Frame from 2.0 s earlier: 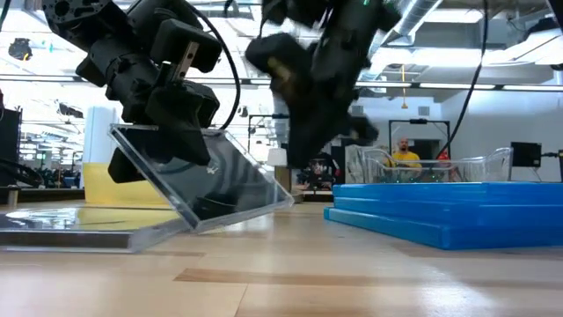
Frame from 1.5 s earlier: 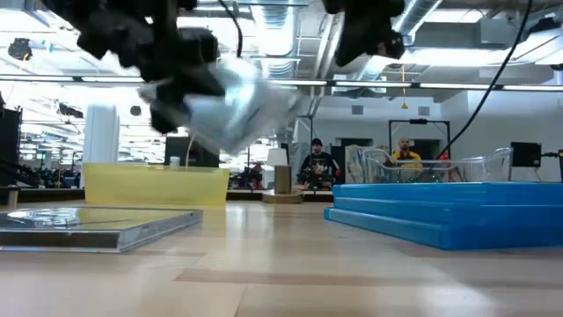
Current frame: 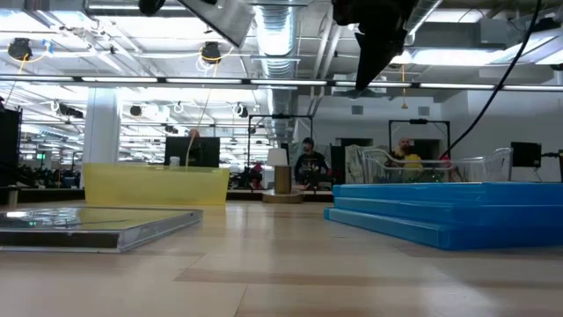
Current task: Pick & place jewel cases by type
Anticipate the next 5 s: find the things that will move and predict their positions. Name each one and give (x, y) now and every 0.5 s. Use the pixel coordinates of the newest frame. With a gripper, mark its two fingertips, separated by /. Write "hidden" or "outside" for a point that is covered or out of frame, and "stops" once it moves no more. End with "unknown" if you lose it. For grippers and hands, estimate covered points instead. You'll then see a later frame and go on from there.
clear jewel case with black tray: (211, 5) (198, 36) (184, 66) (171, 97) (163, 139) (160, 168) (156, 181) (153, 193) stops
robot's left gripper: (217, 5)/(217, 5) (219, 4)/(219, 4) (207, 63)/(207, 63) (170, 95)/(170, 95) (163, 135)/(163, 135) (158, 162)/(158, 162) (151, 171)/(149, 175) (152, 176)/(147, 187) (176, 160)/(179, 164) (203, 73)/(214, 52) (181, 22)/outside
robot's right gripper: (359, 90)/(359, 90) (360, 90)/(360, 90) (360, 90)/(360, 90) (359, 92)/(359, 92) (359, 92)/(359, 92) (359, 92)/(359, 92) (349, 89)/(349, 89) (348, 88)/(348, 88) (348, 88)/(348, 88) (348, 87)/(348, 87) (343, 65)/(343, 65)

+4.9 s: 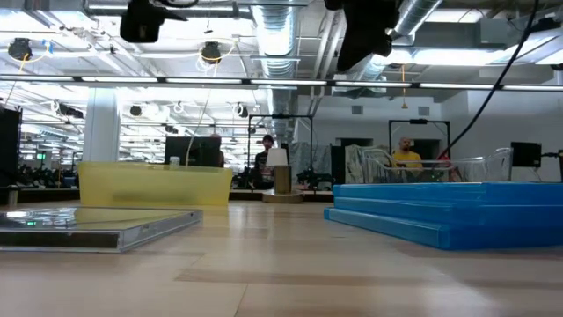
clear jewel case with black tray: (91, 227) (91, 227) (91, 227) (91, 227) (91, 227) (91, 227) (91, 227) (90, 227) (78, 227) (61, 227) (59, 227)
robot's left gripper: (188, 21)/outside (140, 66)/(156, 25) (91, 91)/(112, 49) (23, 142)/(47, 109) (7, 192)/(34, 159) outside/(1, 163) outside outside outside/(11, 212) (8, 234)/(35, 208) (25, 228)/(44, 200)
robot's right gripper: (341, 70)/(341, 70) (353, 59)/(353, 59) (356, 120)/(356, 120) (288, 124)/(288, 124) (246, 147)/(246, 147) (207, 197)/(207, 197) (238, 209)/(238, 209) (223, 223)/(223, 223) (195, 239)/(195, 239) (168, 227)/(168, 227) (183, 232)/(183, 232)

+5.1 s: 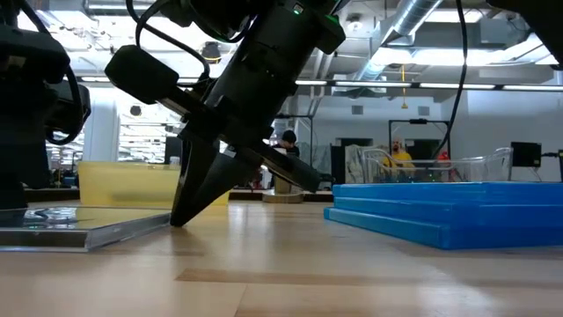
clear jewel case with black tray: (60, 227) (64, 227) (57, 226) (55, 217) (41, 202) (27, 187) (14, 173) (5, 156) (26, 110) (109, 53) (210, 31)
robot's left gripper: (26, 228)/(44, 201) (41, 216)/(55, 183) (28, 220)/(33, 196) (21, 228)/(21, 216) (26, 227)/(24, 219) (31, 223)/(33, 209) (30, 218)/(32, 202) (40, 175)/(37, 152) (45, 94)/(41, 47) (89, 15)/outside (107, 23)/outside
robot's right gripper: (188, 234)/(188, 234) (186, 233)/(186, 233) (183, 231)/(184, 231) (159, 217)/(190, 233) (102, 183)/(146, 217) (7, 163)/(33, 204) (29, 175)/(43, 198) (17, 161)/(18, 165) (22, 73)/(23, 76) (185, 47)/(186, 48) (236, 10)/(237, 11)

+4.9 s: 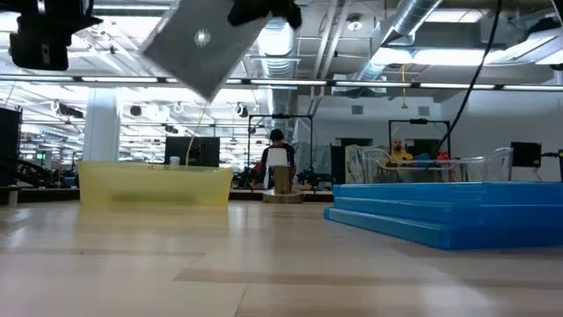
clear jewel case with black tray: (202, 39) (239, 0) (275, 0) (301, 0) hidden (258, 47) (252, 49) (234, 38) (216, 33) (210, 33) hidden
robot's left gripper: (103, 20)/outside (123, 39)/(126, 1) (142, 54)/(150, 17) (158, 83)/(171, 47) (160, 91)/(174, 55) (156, 87)/(171, 48) (148, 91)/(165, 52) (139, 130)/(156, 101) (141, 130)/(154, 104) (136, 133)/(149, 105) (144, 126)/(158, 99)
robot's right gripper: (233, 20)/(233, 21) outside outside outside outside (291, 8)/(291, 10) (274, 40)/(274, 40) (261, 34)/(261, 34) (230, 30)/(231, 30) (232, 28)/(233, 29) outside

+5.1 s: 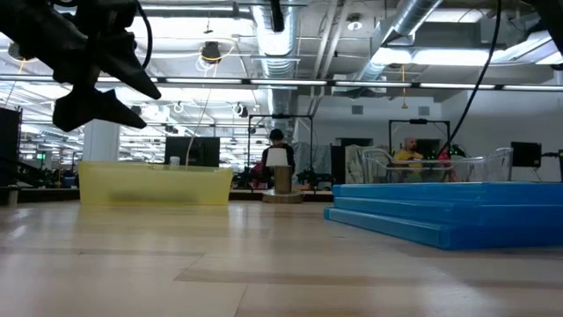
clear jewel case with black tray: hidden hidden hidden hidden (245, 70) (238, 72) (213, 119) (202, 138) (197, 150) (190, 161) (187, 166)
robot's left gripper: (146, 126)/(158, 99) (148, 124)/(158, 100) (148, 124)/(157, 101) (146, 125)/(156, 100) (121, 129)/(129, 94) (113, 129)/(124, 93) (77, 137)/(89, 99) (58, 145)/(70, 109) (58, 145)/(69, 109) (62, 146)/(73, 111) (64, 146)/(75, 111)
robot's right gripper: outside outside outside outside (269, 64)/(269, 64) (256, 56)/(256, 56) (220, 107)/(220, 108) (216, 123)/(217, 124) (211, 132)/(211, 132) (199, 139)/(200, 141) (197, 136)/(205, 148)

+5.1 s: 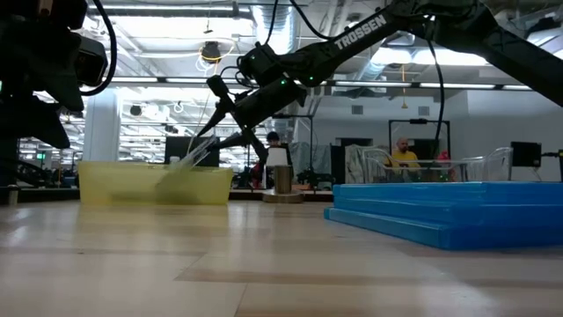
clear jewel case with black tray: (186, 166) (167, 176) (177, 172) (158, 174) (158, 192) (158, 192) (158, 192) (158, 192) (158, 192) (156, 192) (153, 192)
robot's left gripper: (64, 146)/(75, 111) (64, 146)/(75, 112) (67, 147)/(80, 114) (109, 144)/(128, 120) (97, 110)/(116, 102) (124, 104)/(137, 97) (142, 128)/(154, 122) (158, 146)/(166, 145) (164, 166)/(165, 166) (162, 171)/(162, 171) (155, 186)/(155, 186)
robot's right gripper: (196, 136)/(205, 148) (186, 138)/(201, 159) (189, 136)/(204, 153) (180, 138)/(195, 154) (186, 138)/(201, 155) (190, 124)/(200, 136) (254, 71)/(254, 71) (327, 6)/(327, 6) outside stops

